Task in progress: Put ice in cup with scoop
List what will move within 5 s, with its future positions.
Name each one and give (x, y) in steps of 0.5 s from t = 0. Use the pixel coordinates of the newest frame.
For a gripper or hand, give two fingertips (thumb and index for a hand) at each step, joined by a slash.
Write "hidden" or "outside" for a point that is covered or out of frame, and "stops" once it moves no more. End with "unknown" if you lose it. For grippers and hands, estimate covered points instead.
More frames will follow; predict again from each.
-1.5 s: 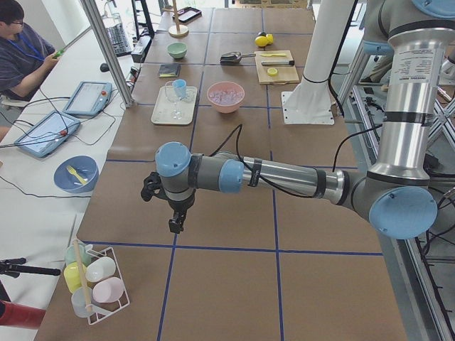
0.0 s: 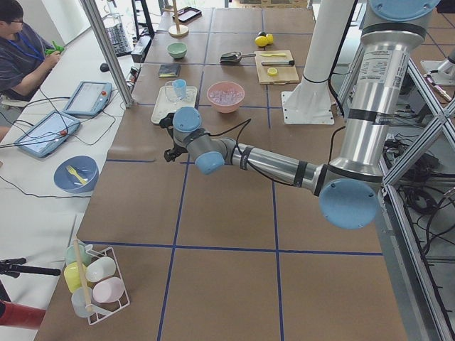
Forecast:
human hand: (55, 52)/(60, 55) (51, 47)/(57, 51) (46, 43)/(53, 47) (45, 44)/(52, 48) (43, 45)/(51, 49) (41, 46)/(50, 50) (41, 47)/(49, 50) (41, 47)/(49, 50) (46, 48)/(54, 51) (52, 50)/(60, 52) (55, 50)/(63, 53)
robot's left gripper: (173, 159)/(191, 149) (196, 143)/(214, 136) (211, 129)/(228, 126) (221, 122)/(237, 120) (221, 115)/(237, 114) stops
robot's right gripper: (233, 1)/outside (233, 5)/outside (232, 12)/(229, 7) (230, 19)/(228, 14) (232, 26)/(232, 21) (240, 41)/(241, 35) (247, 54)/(248, 47) (249, 59)/(250, 52) (251, 60)/(251, 55) (252, 59)/(252, 58) (252, 57)/(252, 55)

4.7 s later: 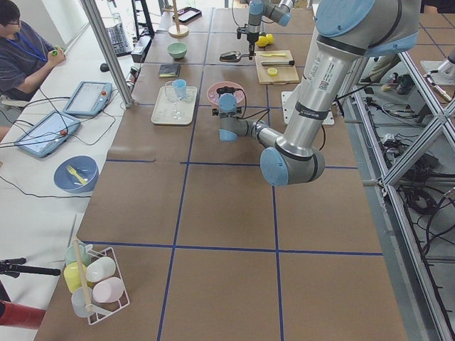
metal scoop: (234, 56) (233, 54) (232, 56) (232, 59) (232, 61) (232, 66) (232, 70) (231, 74) (231, 76) (232, 78) (231, 81)
robot's right gripper: (252, 59)/(252, 57) (252, 54)/(252, 52) (249, 52)/(248, 50) (247, 53)/(245, 52) (250, 52)/(247, 50) (250, 49)/(247, 47) (248, 52)/(245, 50) (246, 58)/(243, 56) (247, 57)/(244, 56) (248, 59)/(245, 57) (244, 66)/(241, 64)

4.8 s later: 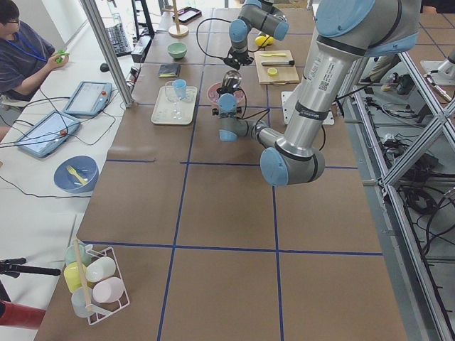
metal scoop: (232, 80) (231, 83) (229, 86) (229, 88) (228, 88) (227, 87) (224, 83) (219, 76) (211, 70) (202, 66) (192, 62)
robot's right gripper: (246, 63)/(243, 61) (243, 70)/(240, 68) (242, 73)/(239, 72) (242, 78)/(239, 77) (242, 79)/(239, 77) (241, 81)/(238, 79) (241, 79)/(238, 78) (238, 76)/(236, 75) (228, 61)/(226, 59) (216, 55)/(214, 53) (210, 52)/(208, 50)

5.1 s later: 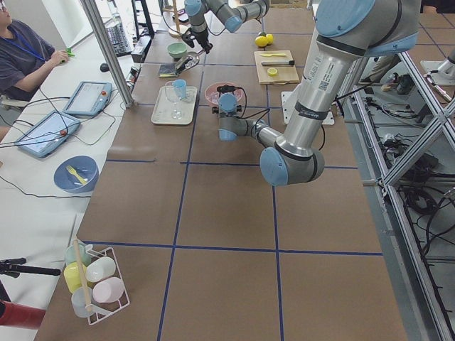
metal scoop: (190, 61) (188, 61) (186, 60) (186, 59) (186, 59) (190, 52) (197, 39) (204, 27) (212, 27) (221, 37) (230, 47)
robot's right gripper: (210, 51)/(207, 49) (207, 46)/(204, 44) (205, 43)/(203, 42) (205, 43)/(202, 41) (205, 43)/(202, 41) (203, 39)/(201, 37) (204, 32)/(203, 30) (222, 24)/(222, 22) (236, 23)/(236, 21) (244, 35)/(244, 34) (251, 49)/(251, 48)

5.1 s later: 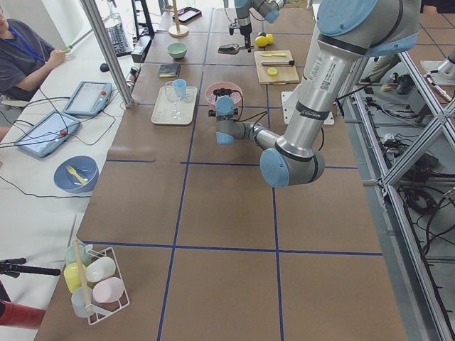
robot's left gripper: (215, 114)/(231, 113) (215, 115)/(231, 114) (215, 114)/(231, 114) (215, 114)/(231, 114) (215, 114)/(231, 114) (214, 115)/(230, 114) (208, 116)/(225, 115) (188, 130)/(205, 126) (159, 153)/(177, 143) (142, 191)/(160, 175) (160, 231)/(172, 209)
robot's right gripper: (251, 51)/(252, 50) (253, 56)/(253, 54) (253, 58)/(253, 56) (252, 59)/(252, 54) (243, 54)/(243, 46) (235, 35)/(234, 27) (241, 10)/(239, 3) (247, 2)/outside (245, 2)/outside stops

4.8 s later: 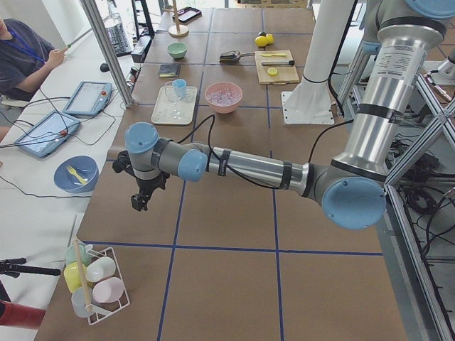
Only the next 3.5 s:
robot's left gripper: (151, 219)/(166, 198) (170, 242)/(178, 217) (175, 246)/(182, 220) (174, 243)/(182, 218) (174, 242)/(181, 216) stops

